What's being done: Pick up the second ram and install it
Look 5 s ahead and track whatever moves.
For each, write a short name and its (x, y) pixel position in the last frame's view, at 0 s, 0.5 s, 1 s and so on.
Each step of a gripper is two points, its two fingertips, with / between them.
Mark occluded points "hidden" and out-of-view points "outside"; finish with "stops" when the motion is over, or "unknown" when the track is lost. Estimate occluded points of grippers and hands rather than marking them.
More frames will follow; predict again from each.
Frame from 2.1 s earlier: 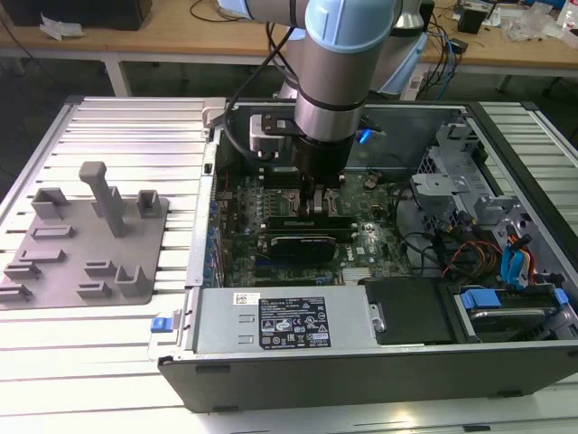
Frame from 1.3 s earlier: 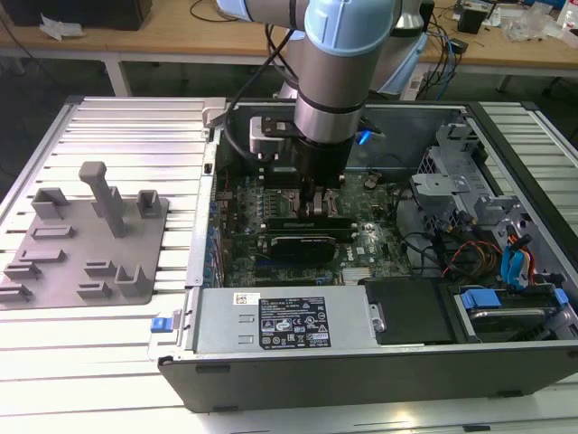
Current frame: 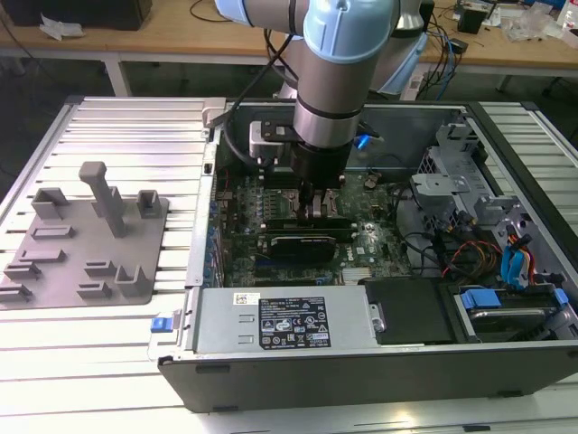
gripper: (300, 234)/(300, 236) (301, 228)/(301, 231) (302, 222)/(302, 225) (311, 221)/(312, 225) (312, 223)/(312, 223) (312, 223)/(312, 223) (312, 223)/(312, 223) (312, 223)/(312, 223) (316, 223)/(316, 223) (328, 223)/(328, 223) (339, 223)/(339, 223)

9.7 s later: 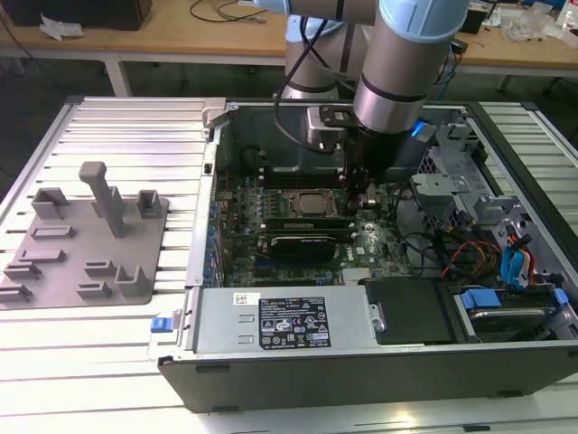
gripper: (344, 226)/(344, 226) (345, 222)/(345, 222) (337, 223)/(337, 223) (325, 223)/(325, 223) (318, 223)/(318, 223) (317, 223)/(317, 223) (307, 224)/(307, 224) (295, 225)/(295, 225) (290, 229)/(290, 229) stops

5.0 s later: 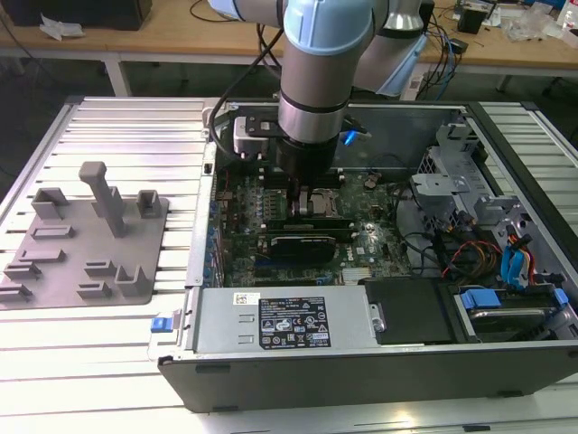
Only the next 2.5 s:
gripper: (289, 232)/(289, 232) (289, 233)/(289, 233) (289, 231)/(289, 231) (290, 224)/(290, 224) (296, 224)/(296, 224) (311, 224)/(311, 224)

